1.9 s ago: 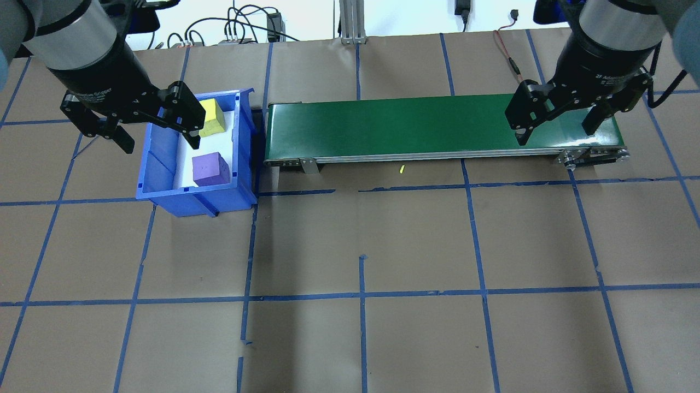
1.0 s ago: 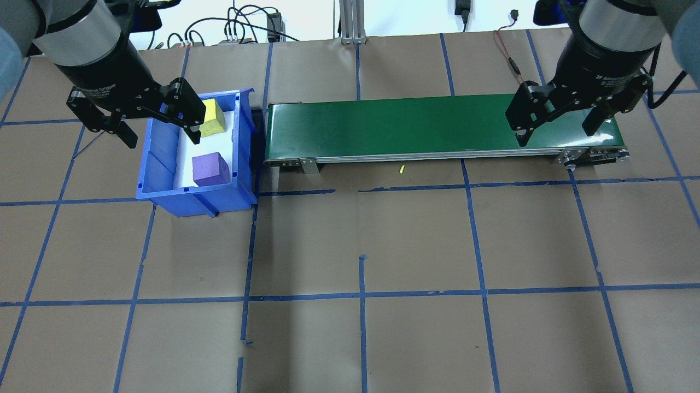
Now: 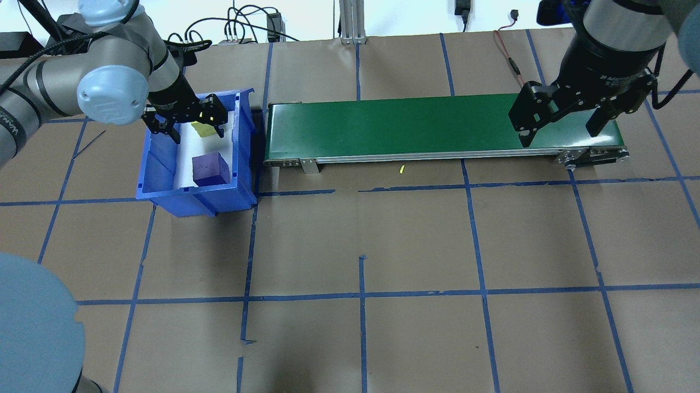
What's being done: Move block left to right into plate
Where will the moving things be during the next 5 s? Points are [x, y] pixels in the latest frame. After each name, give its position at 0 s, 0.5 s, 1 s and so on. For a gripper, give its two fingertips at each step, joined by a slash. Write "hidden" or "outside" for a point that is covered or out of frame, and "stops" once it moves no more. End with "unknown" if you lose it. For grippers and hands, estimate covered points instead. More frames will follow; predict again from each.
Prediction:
purple block: [211, 169] [211, 169] [210, 169] [208, 160] [209, 132] [235, 112] [286, 119] [295, 123] [308, 123] [322, 122] [335, 121]
left gripper: [177, 142]/[222, 135] [180, 156]/[222, 148] [188, 166]/[226, 160] [187, 158]/[222, 155] [188, 127]/[224, 126] [212, 106]/[249, 105] [265, 114]/[299, 112] [272, 118]/[308, 115] [238, 105]/[281, 100] [187, 94]/[233, 88] [169, 102]/[212, 95]
right gripper: [525, 145]/[593, 135] [525, 146]/[593, 136] [525, 146]/[592, 136] [525, 146]/[591, 136] [524, 146]/[590, 136] [523, 146]/[590, 136] [525, 145]/[593, 135] [519, 138]/[585, 128] [481, 114]/[537, 111] [444, 95]/[491, 99] [428, 97]/[471, 106]

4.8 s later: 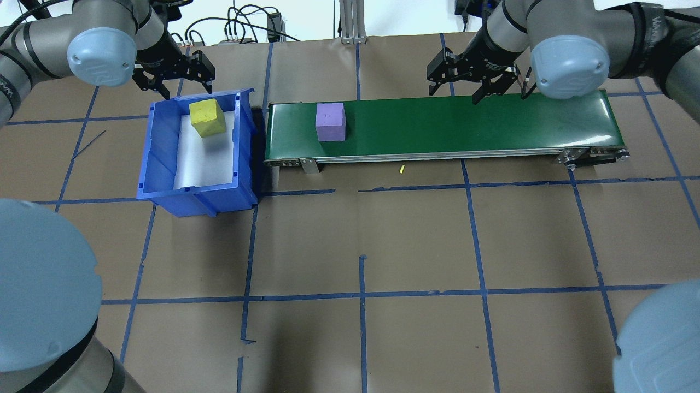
purple block: [330, 121] [342, 121] [355, 121] [373, 120] [387, 120] [402, 119] [418, 119] [432, 119] [484, 108] [541, 95] hidden
yellow block: [208, 117] [207, 117] [207, 118] [202, 116] [193, 107] [209, 103] [250, 107] [278, 115] [288, 118] [297, 120] [311, 120]
left gripper: [166, 98]/[210, 92] [173, 107]/[214, 101] [179, 116]/[218, 111] [181, 118]/[217, 114] [172, 105]/[209, 106] [187, 97]/[226, 101] [228, 100]/[265, 104] [257, 110]/[293, 111] [263, 112]/[300, 111] [266, 113]/[306, 110] [224, 106]/[276, 102]
right gripper: [431, 94]/[475, 103] [423, 101]/[465, 112] [416, 107]/[456, 120] [414, 108]/[454, 121] [412, 109]/[453, 122] [412, 110]/[451, 122] [411, 113]/[451, 125] [412, 116]/[451, 128] [466, 110]/[495, 121] [529, 103]/[547, 111] outside

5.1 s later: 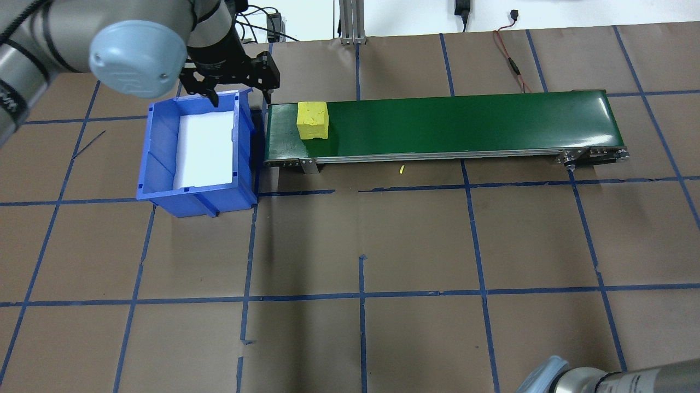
yellow block: [313, 120] [328, 119] [343, 119] [358, 119] [370, 118] [384, 117] [400, 117] [418, 117] [433, 116] [445, 117] [505, 105]
left gripper: [215, 105]/[269, 102] [168, 129]/[228, 127] [136, 146]/[200, 144] [133, 148]/[198, 144] [132, 148]/[197, 144] [131, 147]/[196, 143] stops
right gripper: outside outside outside outside [633, 146]/[678, 139] [528, 131]/[574, 134] [439, 120]/[483, 130] [422, 112]/[463, 123] [420, 111]/[460, 121] [426, 121]/[461, 127] [490, 115]/[522, 115]

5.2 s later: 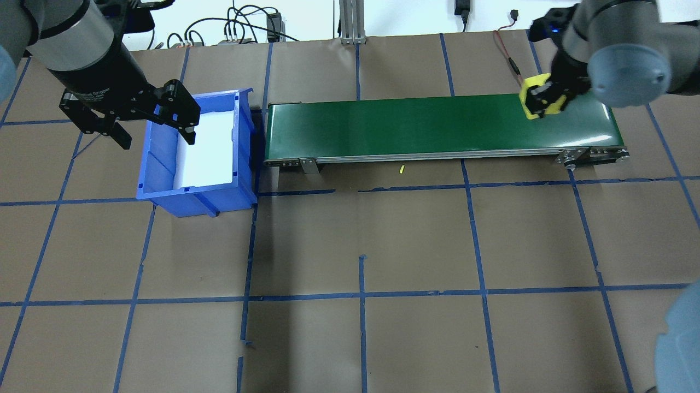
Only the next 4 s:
right gripper: [529, 108]/[560, 106] outside outside outside outside outside [611, 117]/[645, 104] [508, 113]/[568, 105] [476, 125]/[538, 120]

